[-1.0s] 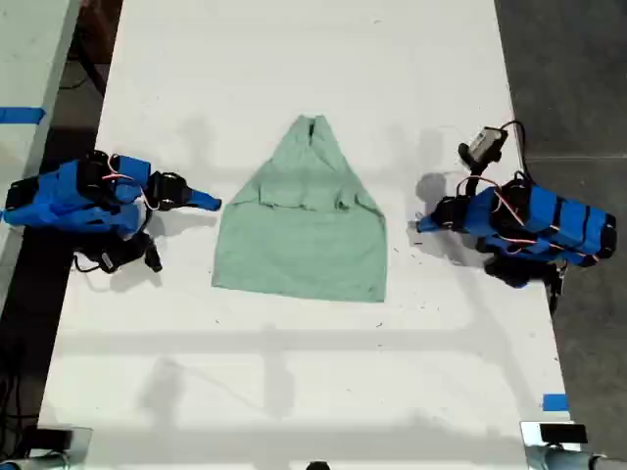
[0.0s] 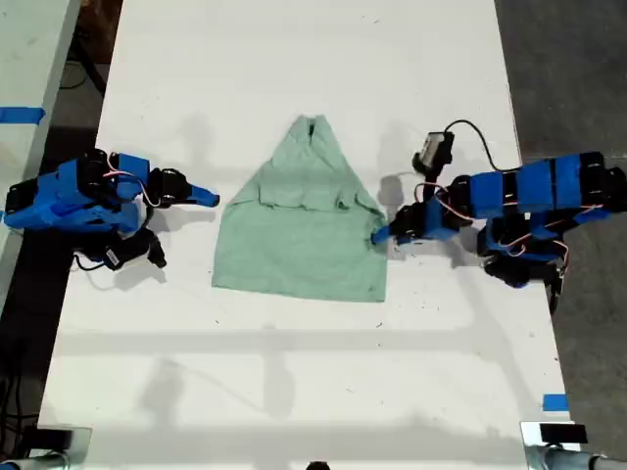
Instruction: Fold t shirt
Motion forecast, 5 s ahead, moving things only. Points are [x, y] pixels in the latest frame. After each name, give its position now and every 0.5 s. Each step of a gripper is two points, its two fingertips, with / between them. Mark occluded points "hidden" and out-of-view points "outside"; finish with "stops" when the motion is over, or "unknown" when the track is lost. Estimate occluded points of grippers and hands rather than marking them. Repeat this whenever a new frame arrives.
green t-shirt: [302, 227] [317, 233] [308, 233] [303, 233] [298, 233] stops
robot's right gripper: [392, 239]/[409, 242] [390, 253]/[392, 253] [355, 246]/[357, 246] [308, 256]/[315, 255] [342, 246]/[344, 245] [417, 231]/[417, 231] stops

